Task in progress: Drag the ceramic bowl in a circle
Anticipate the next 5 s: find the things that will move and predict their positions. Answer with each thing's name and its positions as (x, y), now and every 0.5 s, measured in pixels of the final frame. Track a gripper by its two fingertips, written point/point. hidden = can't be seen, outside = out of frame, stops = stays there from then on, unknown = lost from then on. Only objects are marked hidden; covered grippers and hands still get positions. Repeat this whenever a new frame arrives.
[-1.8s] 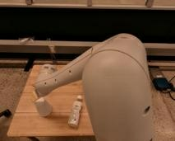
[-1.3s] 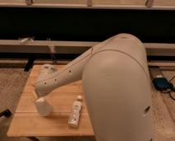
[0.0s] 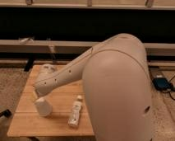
orange ceramic bowl: hidden (99, 86) (99, 86) (99, 86) (99, 86) (99, 86) (99, 86) (98, 86) (96, 86) (94, 92) (94, 95)
robot's right gripper: (33, 101)/(51, 89) (37, 94)/(54, 83) (55, 87)/(71, 78) (74, 86)/(91, 78) (85, 87)/(102, 82) (94, 90)/(111, 85) (98, 91)/(115, 88) (100, 92)/(115, 89) (104, 92)/(109, 91) (105, 93)/(106, 93) (107, 94)/(108, 94)

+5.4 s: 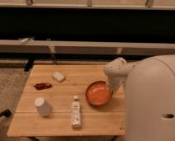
orange ceramic bowl: (99, 93) (99, 87) (93, 81) (83, 80) (74, 85) (76, 91) (85, 94) (94, 91) (92, 87) (83, 85) (77, 86)
plastic bottle with white label: (76, 113) (76, 113) (76, 113) (76, 113) (76, 114) (76, 116) (75, 119) stops
robot's right gripper: (111, 92)/(113, 92) (114, 85)/(115, 85) (105, 79)/(106, 79) (92, 75)/(93, 75) (82, 78)/(83, 78) (86, 86)/(87, 86) (100, 91)/(101, 91) (107, 87)/(108, 87) (104, 83)/(106, 82) (89, 82)/(100, 79) (82, 85)/(97, 79)

